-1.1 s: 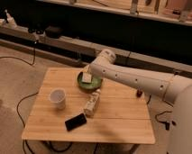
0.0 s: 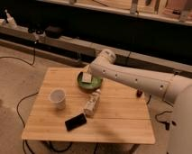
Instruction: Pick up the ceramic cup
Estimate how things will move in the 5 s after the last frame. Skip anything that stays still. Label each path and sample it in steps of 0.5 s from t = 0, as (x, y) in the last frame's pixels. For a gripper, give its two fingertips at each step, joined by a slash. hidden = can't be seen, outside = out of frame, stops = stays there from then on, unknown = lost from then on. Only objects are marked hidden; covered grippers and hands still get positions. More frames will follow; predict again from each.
robot's right gripper: (101, 78)/(85, 73) (101, 78)/(85, 73) (101, 78)/(85, 73) (100, 79)/(83, 74) (90, 82)/(74, 77) (85, 85)/(68, 81) (79, 89)/(62, 87) (77, 91)/(60, 90) (78, 92)/(61, 90) (76, 94)/(60, 92) (82, 96)/(65, 95)

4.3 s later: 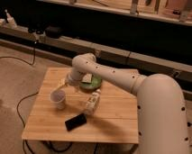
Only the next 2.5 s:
white ceramic cup: (58, 99) (58, 99) (58, 99) (58, 99) (56, 96) (54, 91)
robot's right gripper: (76, 93)/(59, 91) (81, 95)/(64, 93) (80, 96)/(63, 95) (77, 96)/(60, 98) (67, 100)/(60, 102) (62, 95)/(61, 95)

